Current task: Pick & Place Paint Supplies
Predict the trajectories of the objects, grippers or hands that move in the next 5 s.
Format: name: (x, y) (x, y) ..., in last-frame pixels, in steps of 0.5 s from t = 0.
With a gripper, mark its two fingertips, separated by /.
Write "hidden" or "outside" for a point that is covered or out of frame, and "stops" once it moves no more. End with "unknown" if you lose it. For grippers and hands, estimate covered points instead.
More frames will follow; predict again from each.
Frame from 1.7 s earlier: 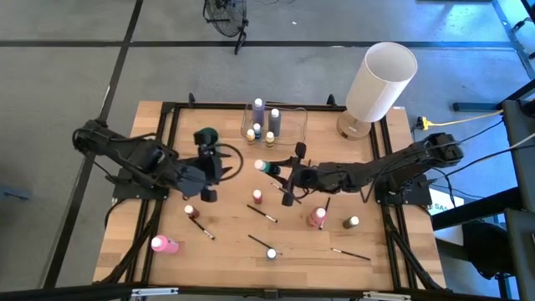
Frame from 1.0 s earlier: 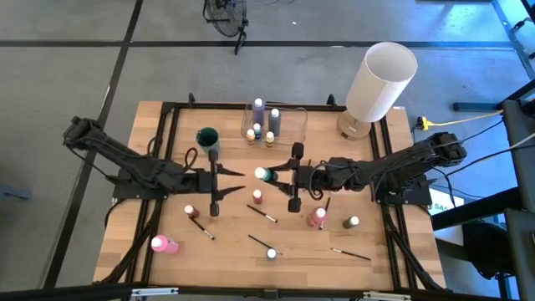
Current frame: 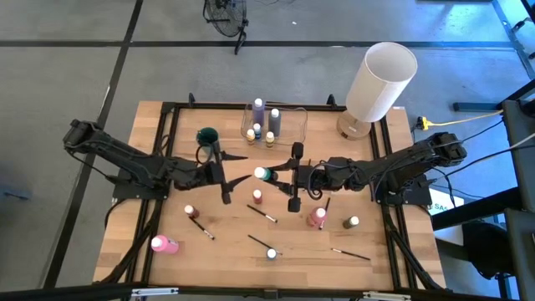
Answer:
robot's left gripper: (248, 159)/(252, 175) (249, 159)/(253, 178) (249, 156)/(253, 176) (261, 164)/(260, 187) (271, 162)/(273, 185) (275, 160)/(278, 183) (276, 159)/(280, 181) (274, 156)/(279, 176) (274, 155)/(279, 176) (275, 159)/(279, 174) (276, 163)/(278, 172)

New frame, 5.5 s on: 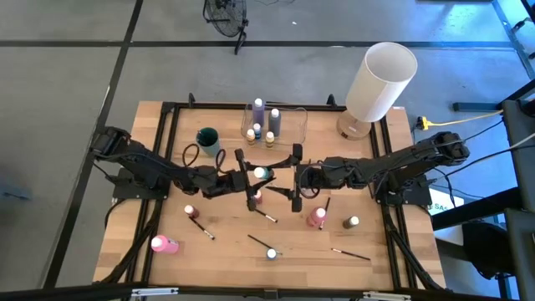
teal paint bottle with white cap: (264, 173) (252, 166) (250, 177) (252, 179) (253, 181) stops
robot's left gripper: (274, 166)/(276, 175) (259, 164)/(261, 172) (254, 173)/(254, 181) (253, 177)/(254, 184) (255, 178)/(255, 186) (255, 177)/(255, 185) (255, 177)/(255, 185) (255, 177)/(255, 185) (255, 177)/(255, 185) (255, 177)/(255, 185) (255, 172)/(256, 183)
robot's right gripper: (266, 189)/(267, 170) (270, 187)/(272, 167) (270, 183)/(272, 165) (270, 185)/(272, 168) (266, 185)/(267, 168) (261, 186)/(260, 170) (257, 187)/(257, 171) (257, 187)/(256, 171) (257, 183)/(257, 171) stops

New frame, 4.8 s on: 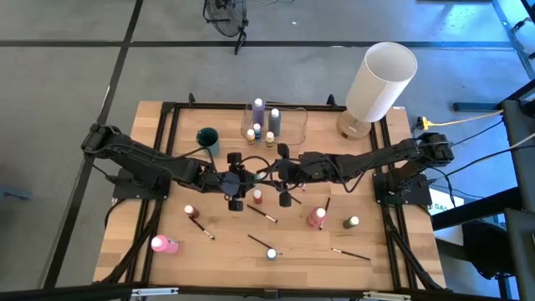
teal paint bottle with white cap: (256, 180) (257, 177) (275, 161) (284, 139) (290, 125) (291, 124) (291, 123) (291, 123) (289, 125) stops
robot's left gripper: (255, 175)/(255, 184) (256, 169)/(257, 182) (244, 152)/(248, 164) (229, 158)/(232, 170) (220, 167)/(223, 179) stops
robot's right gripper: (257, 181)/(257, 174) (258, 179)/(259, 172) (270, 158)/(273, 152) (283, 134)/(286, 129) (294, 117)/(298, 113) (295, 114)/(299, 110) (289, 116)/(294, 112) (286, 118)/(290, 115) (285, 119)/(290, 116) stops

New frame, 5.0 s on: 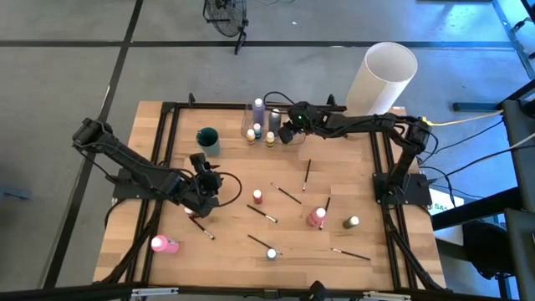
robot's left gripper: (220, 166)/(223, 178) (220, 166)/(223, 178) (220, 166)/(223, 178) (221, 168)/(224, 179) (221, 169)/(224, 180) (222, 170)/(225, 181) (222, 171)/(225, 183) (223, 171)/(226, 183) (230, 173)/(233, 185) (233, 170)/(234, 182) (216, 141)/(220, 154)
robot's right gripper: (285, 123)/(289, 120) (284, 124)/(289, 120) (282, 126)/(288, 121) (280, 129)/(289, 122) (282, 127)/(291, 120) (285, 125)/(295, 116) (297, 146)/(304, 135) (313, 187)/(317, 177) (306, 188)/(312, 180) (304, 186)/(314, 183) (302, 176)/(312, 175)

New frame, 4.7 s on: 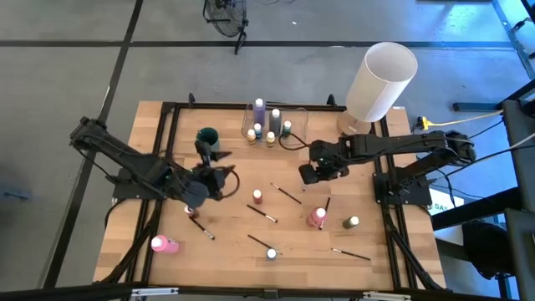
robot's left gripper: (232, 154)/(235, 166) (211, 139)/(215, 152) (212, 143)/(216, 156) (214, 147)/(218, 161) stops
robot's right gripper: (305, 182)/(316, 180) (296, 174)/(306, 173) (302, 176)/(313, 175) (305, 186)/(317, 185) (303, 185)/(314, 184) (301, 186)/(312, 185) (301, 190)/(312, 189) (297, 192)/(307, 191) (291, 192)/(301, 190) (299, 191)/(309, 189) (301, 190)/(312, 189)

